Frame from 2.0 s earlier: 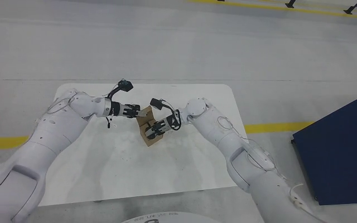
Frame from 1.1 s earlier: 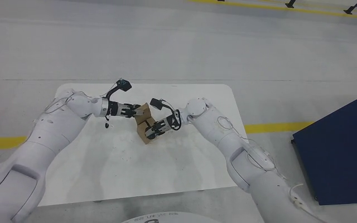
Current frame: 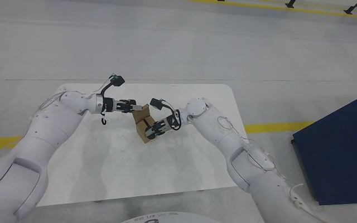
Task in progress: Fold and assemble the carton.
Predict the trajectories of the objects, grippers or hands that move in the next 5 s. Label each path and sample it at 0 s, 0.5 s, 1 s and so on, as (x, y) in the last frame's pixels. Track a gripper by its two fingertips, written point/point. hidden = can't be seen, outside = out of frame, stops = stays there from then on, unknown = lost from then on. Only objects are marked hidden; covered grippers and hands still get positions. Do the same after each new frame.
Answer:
left gripper: (142, 108)/(141, 111) (139, 107)/(138, 109) (138, 107)/(137, 109) (138, 109)/(137, 111) (138, 111)/(137, 113) (137, 110)/(136, 112) (136, 108)/(135, 109) (135, 105)/(134, 106) (144, 115)/(143, 117) stops
right gripper: (146, 134)/(148, 138) (146, 134)/(148, 138) (147, 133)/(149, 137) (149, 132)/(152, 136) (152, 131)/(155, 135) (151, 130)/(154, 133) (148, 128)/(151, 132) (146, 127)/(148, 130) (145, 128)/(147, 131) (151, 127)/(153, 130) (159, 126)/(161, 130)

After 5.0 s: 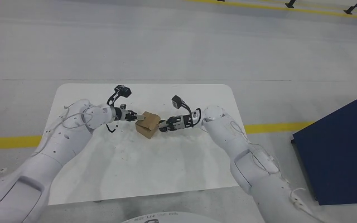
brown cardboard carton: (148, 125) (148, 125) (148, 125) (149, 127) (151, 128) stops
left gripper: (145, 117)/(144, 119) (145, 117)/(144, 119) (145, 118)/(144, 119) (146, 119)/(145, 120) (148, 121)/(147, 122) (151, 122)/(150, 123) stops
right gripper: (158, 126)/(160, 129) (159, 129)/(162, 132) (157, 130)/(160, 134) (159, 129)/(161, 133) (162, 127)/(164, 132) (163, 127)/(165, 134) (164, 128)/(167, 135) (162, 129)/(165, 136) stops

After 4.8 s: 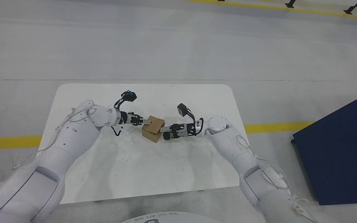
left gripper: (152, 122)/(151, 123) (152, 123)/(151, 124) (152, 123)/(151, 124) (152, 123)/(151, 124) (151, 122)/(150, 124) (151, 122)/(150, 124) (151, 123)/(150, 124) (148, 118)/(147, 119) (139, 110)/(138, 112) (131, 109)/(130, 111) (123, 108)/(122, 110)
right gripper: (160, 130)/(164, 137) (160, 130)/(165, 137) (158, 127)/(169, 139) (156, 130)/(162, 138) (158, 128)/(163, 135) (160, 126)/(164, 133) (161, 125)/(164, 132) (163, 125)/(166, 131) (163, 124)/(166, 130) (158, 126)/(161, 130) (154, 128)/(157, 130)

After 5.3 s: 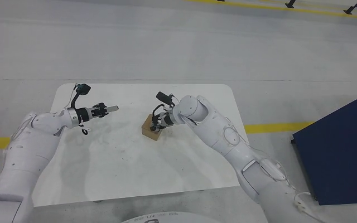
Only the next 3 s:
right gripper: (151, 129)/(154, 130) (152, 125)/(154, 127) (163, 123)/(164, 125) (163, 122)/(165, 125) (161, 116)/(163, 121) (171, 99)/(172, 108) (177, 89)/(177, 101)

